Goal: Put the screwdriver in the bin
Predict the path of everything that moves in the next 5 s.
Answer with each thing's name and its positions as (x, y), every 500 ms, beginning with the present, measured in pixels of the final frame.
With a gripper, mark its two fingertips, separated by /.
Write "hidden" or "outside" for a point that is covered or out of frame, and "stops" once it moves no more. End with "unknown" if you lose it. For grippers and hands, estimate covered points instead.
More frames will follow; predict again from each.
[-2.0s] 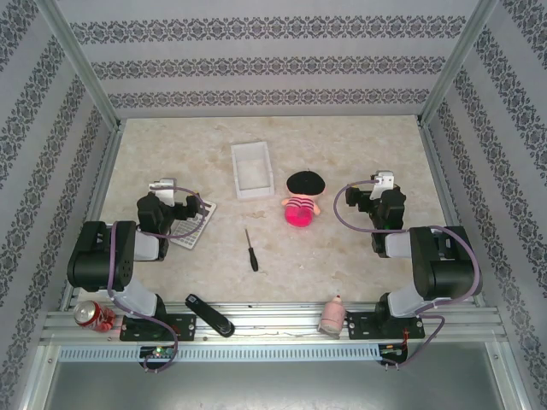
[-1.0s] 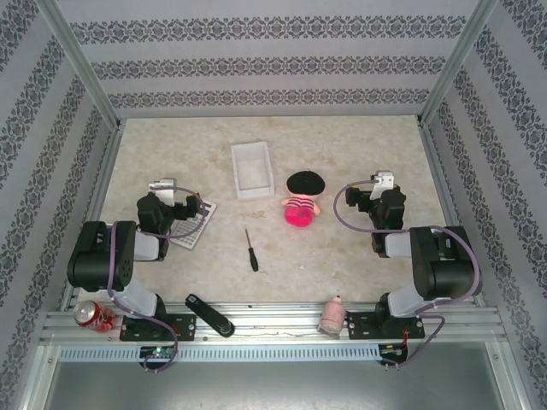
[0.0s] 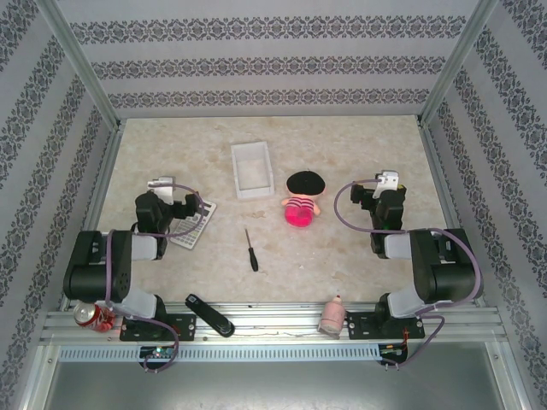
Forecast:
left gripper: (149, 192)/(196, 193) (139, 184)/(189, 185) (130, 177)/(182, 178) (135, 184)/(184, 188) (135, 184)/(184, 189) (136, 185)/(185, 190) (137, 185)/(185, 190) (137, 185)/(186, 190) (136, 183)/(186, 188) (138, 184)/(187, 195) (143, 192)/(189, 211)
right gripper: (355, 184)/(403, 186) (326, 195)/(373, 198) (299, 205)/(345, 208) (252, 250)/(289, 237) (244, 259)/(275, 248) (242, 261)/(271, 252) (245, 260)/(266, 254) (248, 260)/(259, 256) (250, 255)/(258, 253) (256, 228)/(264, 225) (256, 192)/(263, 188)

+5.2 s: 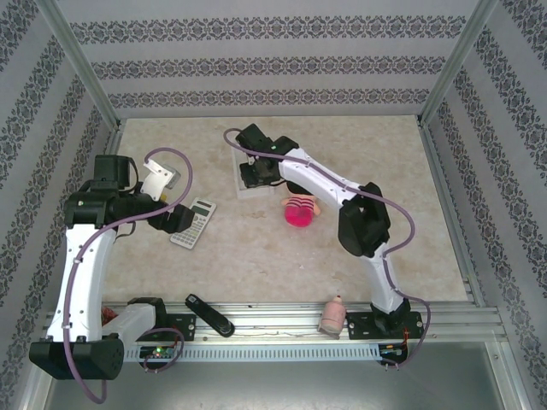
left gripper: (144, 196)/(190, 218) (145, 197)/(190, 220) (145, 197)/(191, 221) (146, 198)/(191, 222) (146, 198)/(191, 222) (147, 198)/(192, 220) (147, 194)/(194, 212) (143, 189)/(191, 197) (133, 188)/(182, 187) (134, 190)/(181, 187) (142, 197)/(188, 194)
right gripper: (254, 178)/(261, 174) (254, 178)/(260, 174) (253, 180)/(260, 175) (254, 179)/(261, 174) (252, 179)/(263, 173) (248, 169)/(269, 161) (261, 161)/(294, 155) (297, 178)/(342, 176) (327, 181)/(375, 182) (342, 184)/(391, 187) (350, 184)/(402, 189)

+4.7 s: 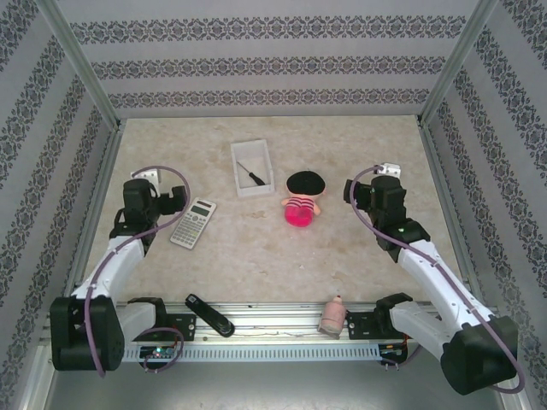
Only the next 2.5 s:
left gripper: (136, 192)/(182, 188) (145, 200)/(191, 196) (145, 202)/(190, 198) (146, 195)/(192, 192) stops
right gripper: (347, 184)/(396, 189) (351, 184)/(405, 190) (356, 190)/(406, 196) (354, 188)/(402, 193) stops

